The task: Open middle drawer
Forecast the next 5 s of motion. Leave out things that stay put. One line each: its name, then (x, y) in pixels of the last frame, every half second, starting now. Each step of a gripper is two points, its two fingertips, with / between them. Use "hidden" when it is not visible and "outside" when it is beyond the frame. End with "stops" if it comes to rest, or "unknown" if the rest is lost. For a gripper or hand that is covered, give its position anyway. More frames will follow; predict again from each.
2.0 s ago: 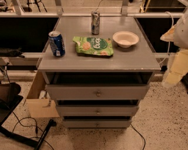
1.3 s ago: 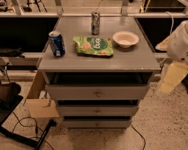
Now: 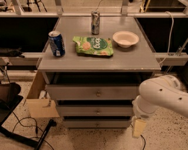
grey wooden drawer: (98, 109) (98, 109) (98, 109) (98, 109) (98, 109) (98, 109) (98, 109) (98, 110) (98, 112) (98, 114) (98, 115)
robot gripper: (133, 102)/(136, 137) (134, 102)/(137, 137) (130, 103)/(133, 136) (124, 103)/(127, 134) (118, 104)/(121, 132) (115, 102)/(118, 128) (115, 103)/(116, 125) (117, 105)/(118, 121) (119, 111)/(120, 118) (120, 113)/(120, 120) (120, 114)/(121, 121)

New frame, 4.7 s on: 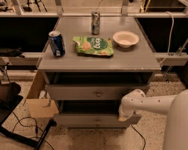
grey wooden drawer: (98, 114) (98, 115) (98, 116) (98, 116) (98, 117) (98, 117) (98, 118) (98, 118) (98, 119) (98, 121) (98, 123)
robot gripper: (120, 113)/(120, 120) (121, 114)/(121, 122) (121, 115)/(121, 123) (121, 115)/(122, 124) (121, 116)/(122, 125) (122, 116)/(123, 128) (123, 114)/(124, 135) (123, 115)/(125, 137) (123, 118)/(125, 139) (124, 123)/(126, 141) (125, 129)/(127, 142)

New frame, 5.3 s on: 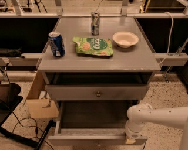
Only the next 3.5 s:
robot gripper: (126, 134)/(127, 143) (126, 134)/(128, 143) (126, 134)/(128, 144) (126, 134)/(128, 144) (126, 134)/(128, 144) (126, 132)/(129, 145) (126, 128)/(132, 149) (127, 128)/(134, 149)

